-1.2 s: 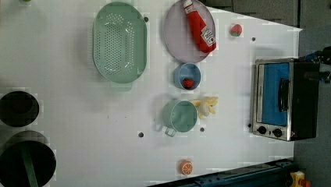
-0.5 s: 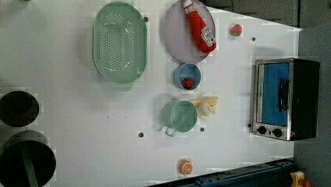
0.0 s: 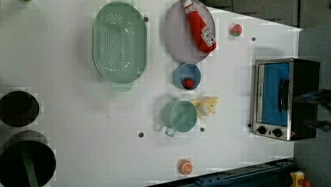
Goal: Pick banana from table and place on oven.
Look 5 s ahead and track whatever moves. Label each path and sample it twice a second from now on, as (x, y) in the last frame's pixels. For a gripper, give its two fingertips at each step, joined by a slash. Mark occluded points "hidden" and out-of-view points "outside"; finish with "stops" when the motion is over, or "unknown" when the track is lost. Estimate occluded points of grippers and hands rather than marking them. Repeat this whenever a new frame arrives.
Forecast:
peeled yellow toy banana: (205, 107) (205, 107) (205, 107) (205, 106) (205, 100) (223, 94) (261, 87) (321, 83) (324, 93) (320, 97) (311, 100)
black robot gripper: (292, 100)/(303, 122) (241, 98)/(254, 117) (216, 97)/(229, 113) (197, 105)/(210, 118) (194, 102)/(199, 108) (212, 97)/(217, 104) (252, 91)/(255, 98) (316, 85)/(316, 92) (321, 94)/(323, 101) (315, 99)/(318, 105) (306, 103)/(313, 109)

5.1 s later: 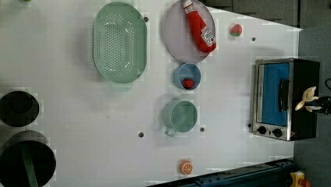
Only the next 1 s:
black robot gripper: (304, 104)/(312, 111) (315, 91)/(328, 112) outside

